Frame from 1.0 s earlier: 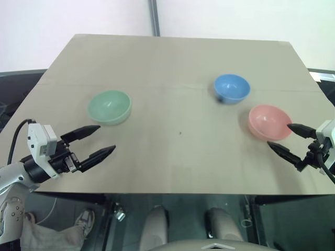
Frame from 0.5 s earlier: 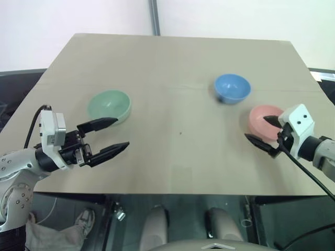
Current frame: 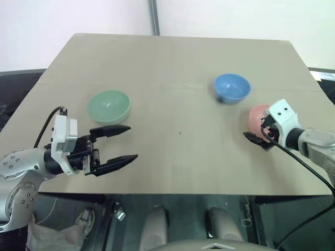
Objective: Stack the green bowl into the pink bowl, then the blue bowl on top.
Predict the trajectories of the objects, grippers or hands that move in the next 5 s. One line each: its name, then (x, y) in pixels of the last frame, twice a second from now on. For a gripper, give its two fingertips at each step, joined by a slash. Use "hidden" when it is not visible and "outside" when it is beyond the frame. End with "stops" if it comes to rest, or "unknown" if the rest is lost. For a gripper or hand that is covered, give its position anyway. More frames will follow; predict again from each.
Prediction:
pink bowl: (270, 123) (271, 119) (216, 123) (188, 124) (183, 128) (178, 129) (181, 129) stops
green bowl: (109, 107) (109, 107) (109, 107) (109, 107) (109, 107) (102, 109) (105, 107) (107, 106) (108, 104) (108, 94) (145, 98)
left gripper: (131, 128)/(138, 155) (132, 126)/(140, 155) (130, 127)/(138, 155) (121, 128)/(131, 155) (121, 123)/(134, 149) (123, 120)/(138, 142) (107, 117)/(125, 134) (103, 113)/(116, 127) (108, 111)/(117, 124) (117, 108)/(123, 114) (148, 115)/(150, 120)
right gripper: (261, 119)/(243, 133) (254, 125)/(250, 129) (209, 139)/(203, 145) (183, 139)/(179, 145) (187, 107)/(182, 130) (207, 88)/(198, 104) (204, 87)/(195, 106) (215, 96)/(205, 118) (218, 97)/(207, 120) (220, 99)/(208, 122) (239, 109)/(224, 132)

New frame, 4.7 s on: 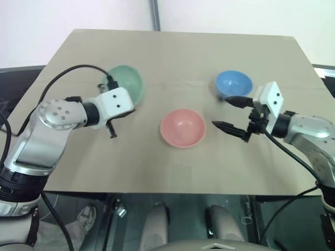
green bowl: (122, 86) (161, 106) (184, 121) (185, 125) (184, 125) (181, 124) stops
blue bowl: (233, 86) (233, 86) (233, 86) (235, 86) (235, 85) (231, 84) (230, 84) (230, 83) (232, 82) (220, 89) (195, 109)
left gripper: (131, 106)/(136, 110) (160, 121)/(160, 126) (179, 94)/(178, 106) (196, 57)/(196, 73) (192, 80)/(193, 91) (141, 84)/(147, 101) (131, 102)/(136, 120) (125, 113)/(130, 132) stops
right gripper: (225, 99)/(211, 122) (248, 116)/(232, 139) (262, 123)/(244, 144) (261, 112)/(241, 132) (256, 100)/(236, 117) (238, 85)/(222, 102) (233, 88)/(220, 104) (229, 90)/(219, 103) (225, 92)/(220, 97) (213, 98)/(211, 106) (193, 113)/(191, 129)

